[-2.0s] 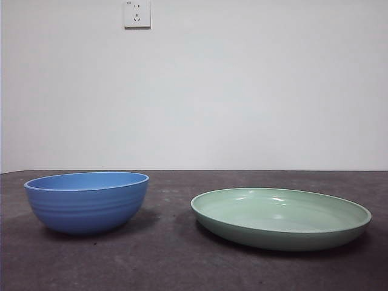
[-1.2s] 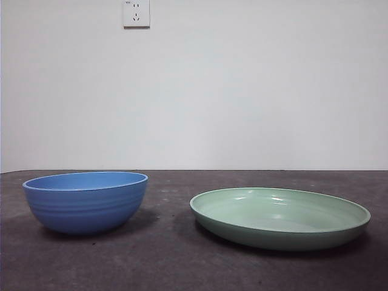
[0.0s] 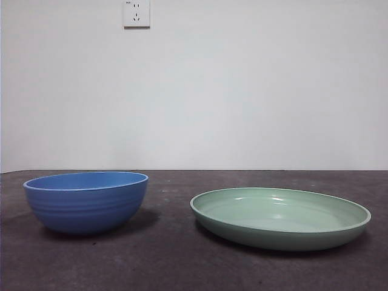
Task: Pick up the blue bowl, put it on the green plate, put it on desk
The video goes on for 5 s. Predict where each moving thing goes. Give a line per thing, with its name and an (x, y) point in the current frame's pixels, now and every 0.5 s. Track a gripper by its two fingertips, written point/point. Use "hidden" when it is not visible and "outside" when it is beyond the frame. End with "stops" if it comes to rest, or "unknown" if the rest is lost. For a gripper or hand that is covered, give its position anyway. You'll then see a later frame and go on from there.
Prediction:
blue bowl: (86, 202) (86, 202) (86, 202) (86, 202) (86, 202) (86, 202) (86, 202) (86, 202) (86, 201) (106, 157) (181, 121)
left gripper: outside outside (55, 11)/(0, 55) (57, 21)/(2, 65) (70, 61)/(10, 105) (77, 144)/(12, 169) (82, 180)/(18, 202) (64, 195)/(32, 201) (45, 200)/(35, 199) (66, 153)/(56, 151) (139, 121)/(130, 119)

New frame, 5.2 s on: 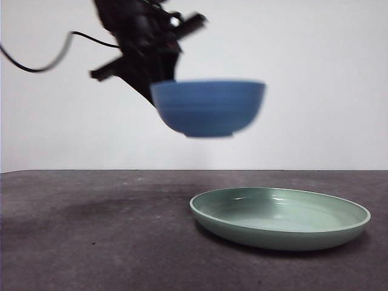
blue bowl: (208, 107) (261, 164) (272, 188) (273, 195) stops
left gripper: (166, 109)/(158, 108) (216, 160)/(209, 158) (227, 180)/(220, 179) (237, 182)/(215, 183) (255, 145)/(201, 158) outside outside outside outside outside outside
right gripper: outside outside outside outside outside outside outside outside outside (363, 114)/(387, 129) (340, 193)/(385, 206)

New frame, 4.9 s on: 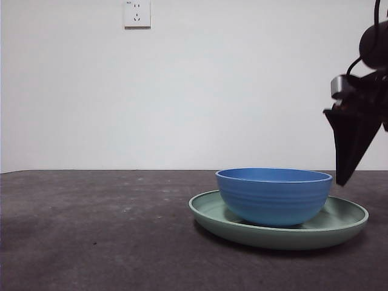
blue bowl: (273, 197) (273, 197) (259, 187) (211, 180) (175, 197) (177, 199) stops
green plate: (278, 219) (278, 219) (264, 210) (216, 204) (177, 220) stops
right gripper: (340, 184)/(387, 198) (340, 213)/(377, 225) (325, 205)/(333, 206) (276, 190)/(284, 191) (248, 186)/(264, 191) (255, 138)/(291, 156) outside outside outside outside outside

